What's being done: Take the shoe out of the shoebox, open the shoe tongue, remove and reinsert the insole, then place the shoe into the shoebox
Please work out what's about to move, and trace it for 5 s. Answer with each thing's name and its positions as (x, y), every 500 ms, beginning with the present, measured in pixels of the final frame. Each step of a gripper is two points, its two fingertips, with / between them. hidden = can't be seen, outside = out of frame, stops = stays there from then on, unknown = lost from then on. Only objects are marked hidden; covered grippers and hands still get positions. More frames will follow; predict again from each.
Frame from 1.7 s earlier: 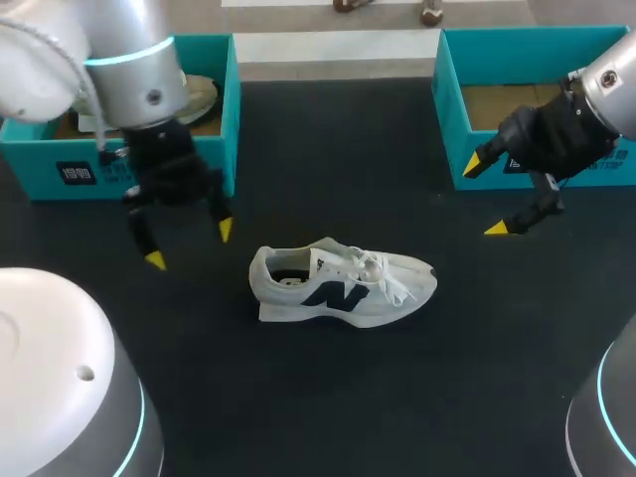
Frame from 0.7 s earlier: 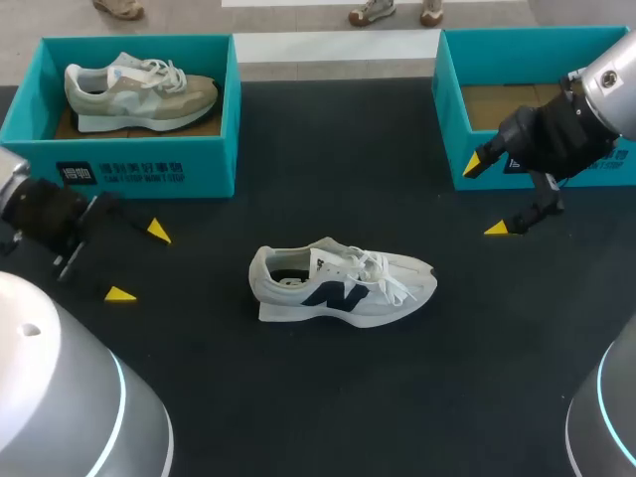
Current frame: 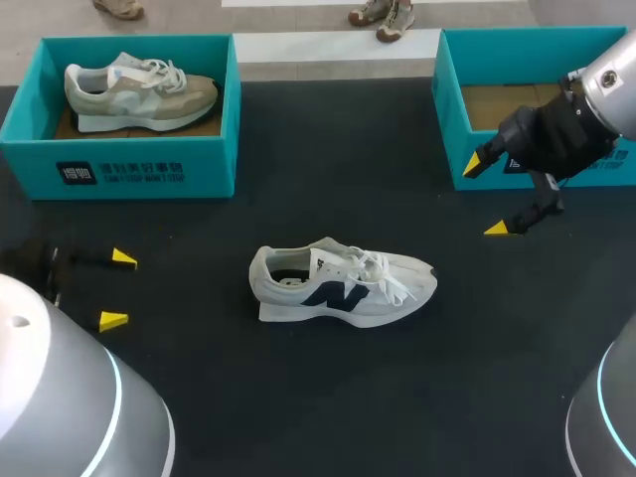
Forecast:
robot's left gripper: (136, 272)/(128, 319) (132, 273)/(128, 319) (137, 268)/(134, 314) (197, 263)/(198, 308) (249, 266)/(250, 310) (259, 267)/(261, 311) (272, 272)/(276, 315) (277, 277)/(280, 313) stops
robot's right gripper: (488, 235)/(468, 184) (488, 235)/(468, 184) (488, 235)/(468, 184) (488, 235)/(468, 184) (488, 235)/(468, 184) (488, 235)/(468, 184) (488, 235)/(468, 184) (488, 235)/(468, 184) (486, 225)/(471, 174) (476, 194)/(487, 147) (451, 193)/(488, 160)

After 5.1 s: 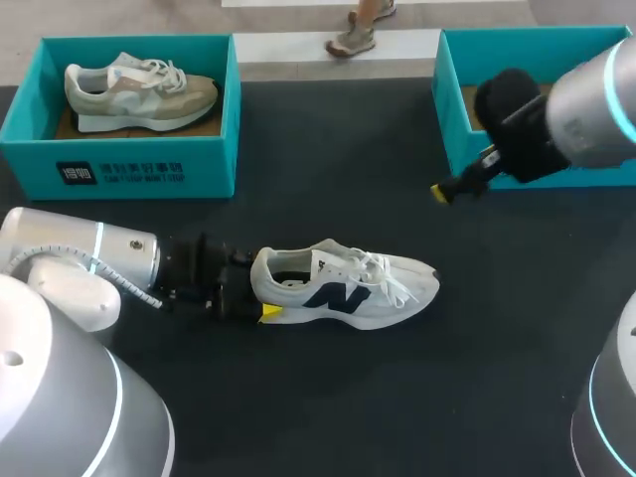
robot's right gripper: (437, 197)/(478, 167) (382, 250)/(431, 221) (352, 264)/(398, 235) (340, 249)/(392, 231) (312, 243)/(367, 239) (297, 272)/(349, 264) (318, 282)/(364, 270) (354, 263)/(364, 258) (389, 249)/(390, 248) (399, 265)/(413, 260) (372, 248)/(418, 232)

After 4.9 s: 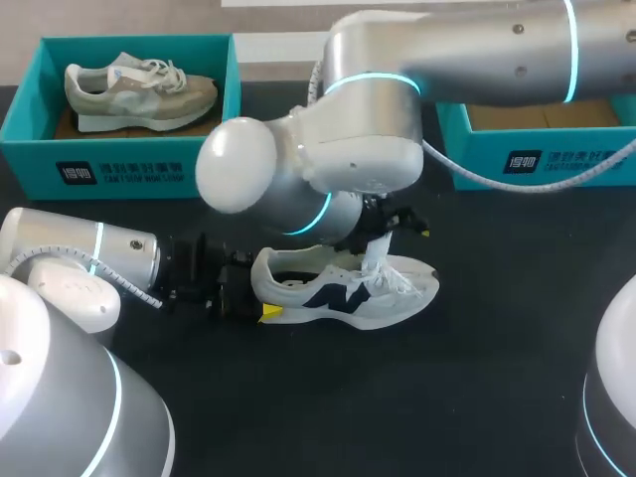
robot's right gripper: (381, 254)/(425, 239) (323, 210)/(370, 182) (277, 206)/(297, 180) (305, 240)/(305, 239) (321, 267)/(321, 267) (310, 273)/(310, 273) (307, 291)/(313, 271) (311, 296)/(314, 289) (320, 273)/(320, 273) (318, 279)/(318, 279) (316, 289)/(319, 273)

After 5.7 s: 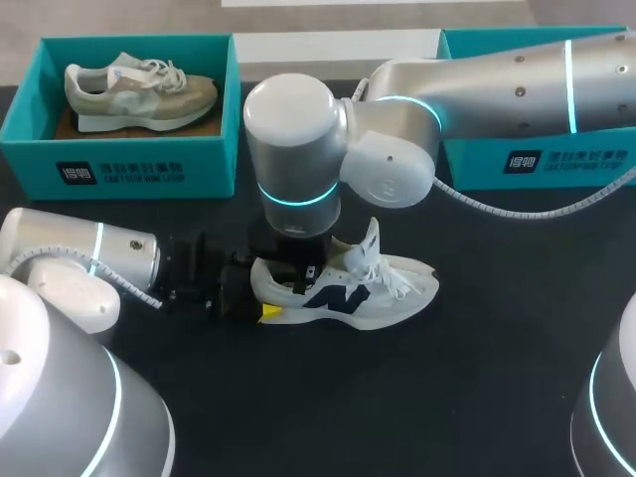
black insole: (346, 290) (346, 289) (346, 285) (345, 280) (338, 272) (318, 267) (304, 262) stops
robot's right gripper: (313, 291)/(313, 290) (318, 281)/(318, 281) (321, 268)/(321, 268) (330, 254)/(330, 254) (327, 243)/(327, 243) (296, 236)/(296, 236) (283, 231)/(283, 231) (281, 244)/(288, 225) (286, 252)/(302, 213) (276, 254)/(292, 216) (294, 248)/(300, 222)

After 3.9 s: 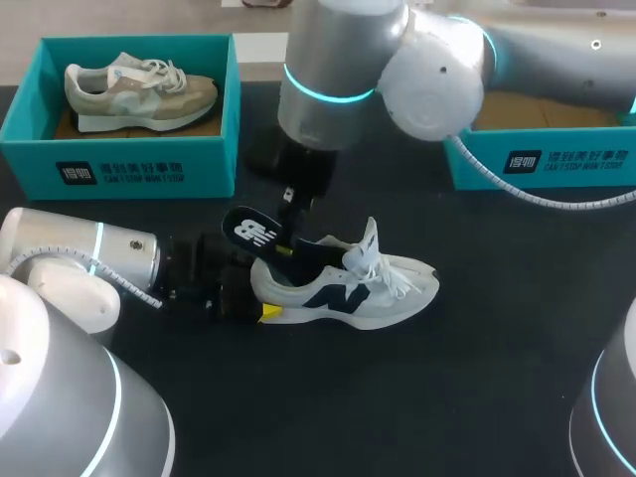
black insole: (302, 261) (302, 261) (302, 261) (302, 261) (302, 261) (302, 261) (302, 261) (302, 261) (297, 255) (279, 233) (266, 208)
robot's right gripper: (285, 255)/(302, 216) (281, 252)/(298, 214) (289, 252)/(294, 223) (296, 247)/(301, 222) (300, 233)/(299, 219) (299, 232)/(298, 219) (287, 245)/(282, 235) (274, 252)/(271, 248) (269, 255)/(268, 255) (246, 215)/(245, 215) (234, 185)/(234, 184)

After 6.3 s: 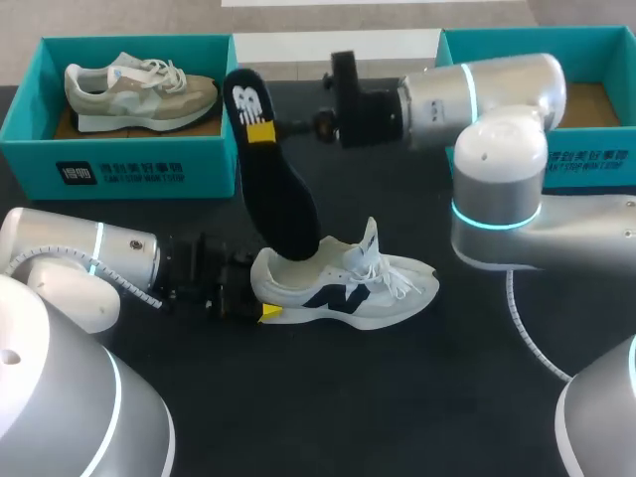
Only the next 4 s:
black insole: (271, 169) (291, 153) (310, 137) (330, 130) (350, 128) (371, 127) (379, 135) (384, 146) (390, 157)
robot's right gripper: (249, 137)/(249, 137) (265, 103)/(265, 103) (292, 94)/(292, 94) (293, 95)/(293, 95) (303, 93)/(303, 93) (343, 89)/(343, 89) (362, 101)/(361, 102) (363, 115)/(363, 116) (364, 117)/(364, 118)

